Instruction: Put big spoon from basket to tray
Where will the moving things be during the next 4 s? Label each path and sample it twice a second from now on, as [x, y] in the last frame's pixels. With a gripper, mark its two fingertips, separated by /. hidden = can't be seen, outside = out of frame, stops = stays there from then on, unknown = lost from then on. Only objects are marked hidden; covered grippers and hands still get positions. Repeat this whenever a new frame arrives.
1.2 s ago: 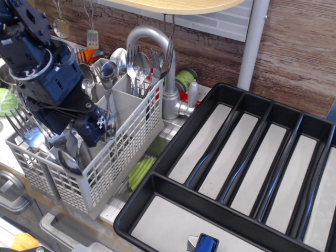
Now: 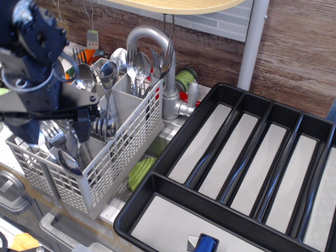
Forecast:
big metal spoon: [79, 175] [79, 175] [77, 175] [75, 159] [75, 134] [86, 114] [141, 118] [196, 122] [241, 130]
black robot gripper: [34, 144]/[83, 142] [36, 167]/[75, 159] [46, 178]/[66, 173] [48, 157]/[59, 155] [43, 122]/[55, 122] [52, 94]/[65, 95] [116, 93]/[127, 95] [181, 91]/[190, 95] [227, 94]/[235, 98]

